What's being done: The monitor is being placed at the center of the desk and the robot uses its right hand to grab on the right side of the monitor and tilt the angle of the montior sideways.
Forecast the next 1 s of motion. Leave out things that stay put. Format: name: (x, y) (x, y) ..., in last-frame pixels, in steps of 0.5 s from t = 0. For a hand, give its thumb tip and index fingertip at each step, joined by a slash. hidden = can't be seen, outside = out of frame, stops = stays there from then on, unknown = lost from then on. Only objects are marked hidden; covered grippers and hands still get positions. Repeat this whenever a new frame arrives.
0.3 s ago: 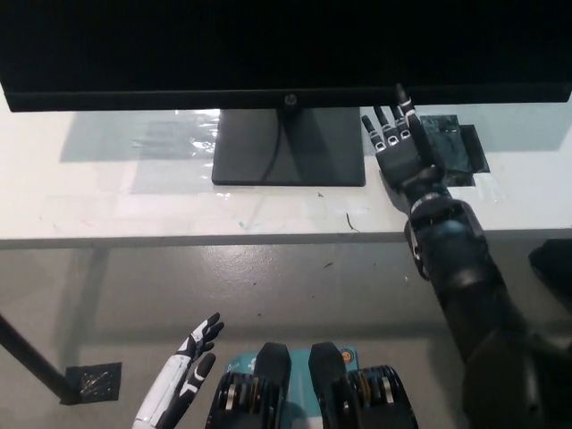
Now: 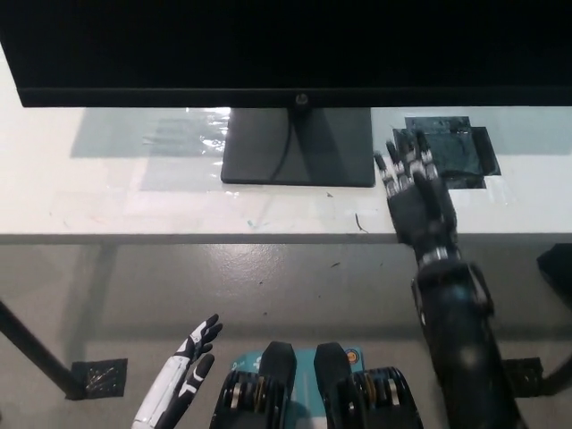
right robot hand: (417, 173)/(419, 132) (454, 305)/(480, 220) (414, 343)/(483, 251)

